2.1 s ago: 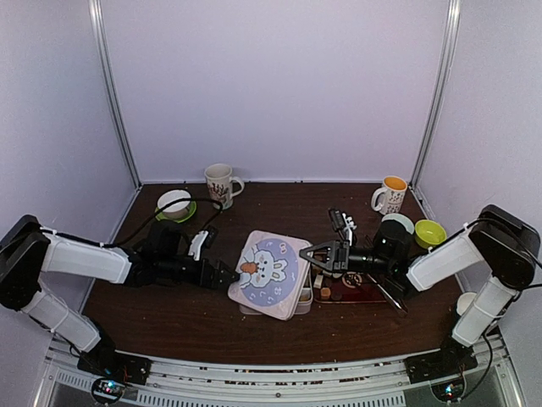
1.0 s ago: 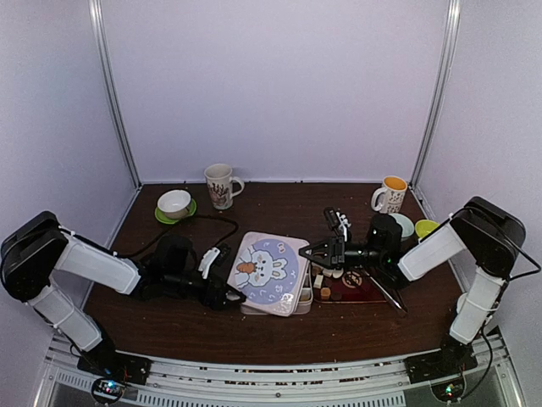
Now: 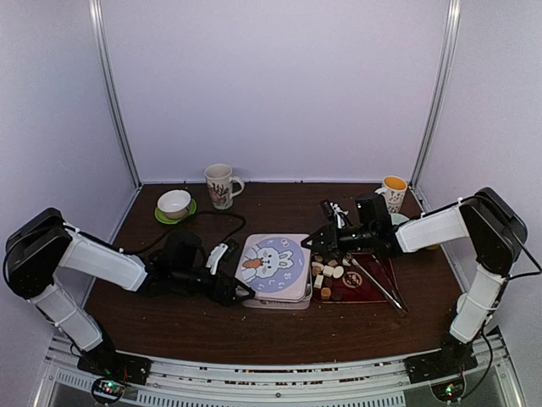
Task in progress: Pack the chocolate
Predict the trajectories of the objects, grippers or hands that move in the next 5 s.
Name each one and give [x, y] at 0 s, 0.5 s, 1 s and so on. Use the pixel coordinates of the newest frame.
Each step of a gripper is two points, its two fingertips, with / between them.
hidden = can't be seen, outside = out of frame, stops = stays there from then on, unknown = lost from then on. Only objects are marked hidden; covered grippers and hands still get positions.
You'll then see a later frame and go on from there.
robot's left gripper: [238, 285]/[254, 294] [238, 282]/[255, 292] [233, 281]/[253, 291] [222, 262]/[245, 272] [208, 251]/[231, 263] [210, 267]/[233, 286] [213, 284]/[235, 310] [222, 288]/[242, 315] [229, 288]/[249, 313] stops
robot's right gripper: [304, 243]/[307, 245] [307, 243]/[316, 245] [310, 236]/[325, 236] [320, 207]/[345, 207] [359, 174]/[390, 174] [360, 195]/[388, 194] [327, 235]/[354, 232] [301, 248]/[327, 246] [294, 254]/[320, 254] stops

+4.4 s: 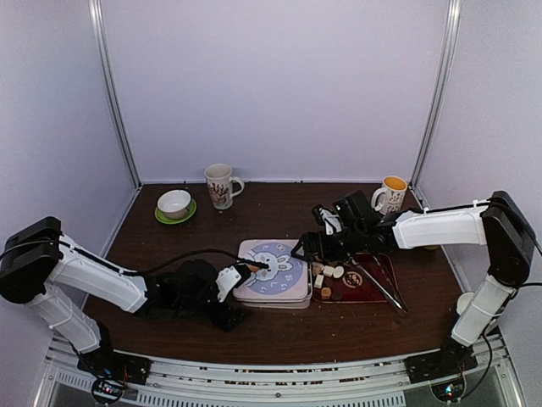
robot's left gripper: [231, 287]/[251, 312] [229, 286]/[249, 310] [230, 283]/[249, 305] [233, 283]/[249, 302] [241, 283]/[254, 302] [240, 282]/[255, 304] [226, 271]/[245, 296] [203, 248]/[230, 257] [219, 239]/[242, 240] [226, 247]/[248, 244] [226, 243]/[244, 241]
robot's right gripper: [292, 254]/[318, 255] [291, 254]/[316, 256] [292, 255]/[317, 257] [292, 257]/[318, 259] [290, 259]/[311, 263] [293, 273]/[313, 277] [295, 272]/[316, 277] [295, 270]/[317, 276] [290, 256]/[312, 263] [287, 260]/[310, 267] [277, 264]/[300, 272]

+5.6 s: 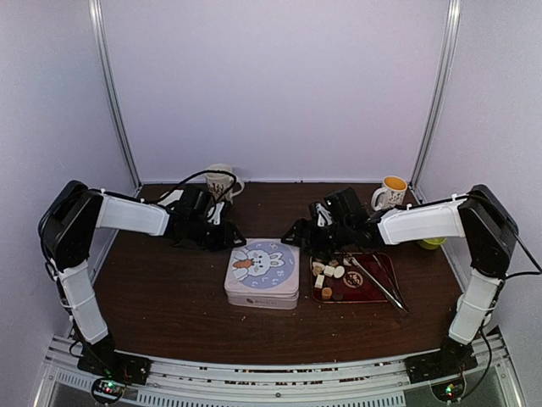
pink tin lid with bunny picture: [263, 266] [264, 267] [264, 267] [264, 269] [263, 270] [262, 272] [262, 273] [262, 275] stops
robot's left gripper: [235, 246]/[246, 243] [238, 246]/[245, 244] [238, 247]/[245, 245] [239, 247]/[246, 245] [240, 247]/[247, 246] [241, 247]/[248, 246] [243, 247]/[250, 246] stops
robot's right gripper: [282, 241]/[303, 252] [287, 255]/[301, 263] [289, 260]/[300, 268] [285, 285]/[297, 293] [289, 295]/[296, 300] [290, 297]/[294, 301] [287, 300]/[293, 306] [282, 304]/[291, 311] [281, 301]/[296, 313] [280, 302]/[295, 314] [282, 305]/[288, 311]

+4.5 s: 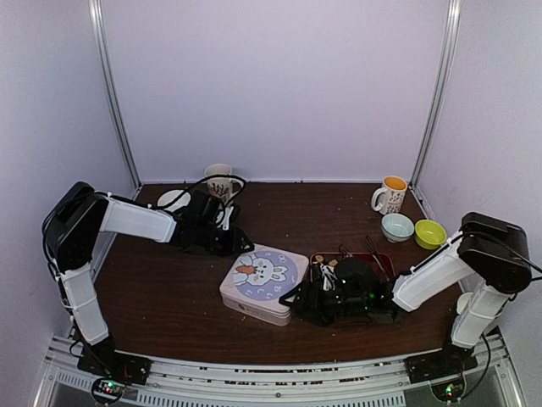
robot's right gripper: [280, 301]/[296, 314] [282, 304]/[288, 311] [283, 306]/[287, 309] [289, 301]/[299, 310] [308, 274]/[326, 284] [310, 261]/[328, 271] [304, 253]/[324, 263] [300, 258]/[312, 265] [300, 260]/[306, 266] stops

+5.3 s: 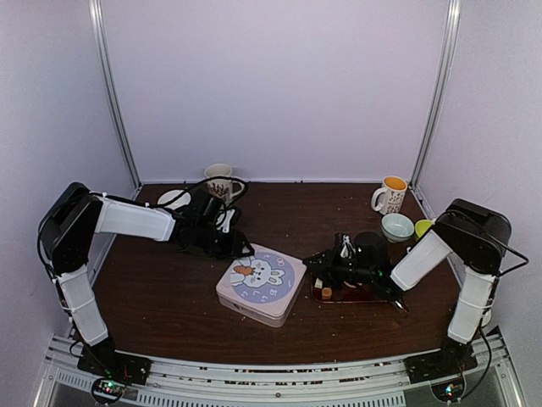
pink tin lid with bunny picture: [262, 281] [262, 281] [262, 281] [262, 281] [261, 281] [258, 282] [253, 282] stops
pink tin box base: [262, 287] [262, 287] [262, 287] [262, 287] [261, 288] [258, 289] [253, 290] stops
robot's left gripper: [243, 255]/[254, 254] [234, 254]/[249, 254] [214, 261]/[222, 261] [215, 278]/[215, 278] [220, 293]/[220, 292] [222, 312]/[222, 312] [210, 293]/[210, 293] [197, 277]/[198, 277] [220, 249]/[220, 249] [225, 246]/[225, 246] [225, 252]/[225, 252]
robot's right gripper: [304, 262]/[306, 267] [306, 263]/[314, 269] [307, 278]/[313, 280] [307, 296]/[308, 296] [296, 293]/[296, 293] [296, 300]/[297, 300] [290, 305]/[290, 305] [297, 286]/[297, 286] [282, 257]/[282, 257] stops

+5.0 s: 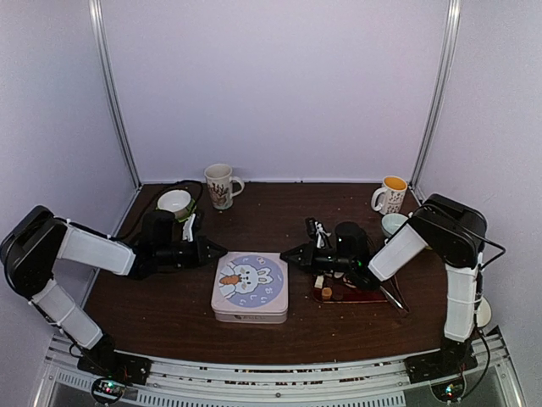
robot's left gripper: [225, 252]/[225, 251] [225, 260]/[225, 260] [226, 271]/[226, 270] [227, 281]/[227, 281] [223, 294]/[223, 294] [220, 298]/[220, 298] [218, 297]/[218, 297] [213, 292]/[213, 292] [166, 250]/[178, 248] [127, 220]/[158, 219] [99, 225]/[129, 223]
robot's right gripper: [282, 256]/[282, 256] [279, 266]/[279, 266] [280, 270]/[280, 270] [279, 279]/[279, 279] [283, 289]/[283, 289] [280, 296]/[280, 296] [281, 296]/[281, 296] [289, 281]/[289, 281] [347, 232]/[353, 232] [393, 202]/[426, 205] [407, 212]/[436, 214]

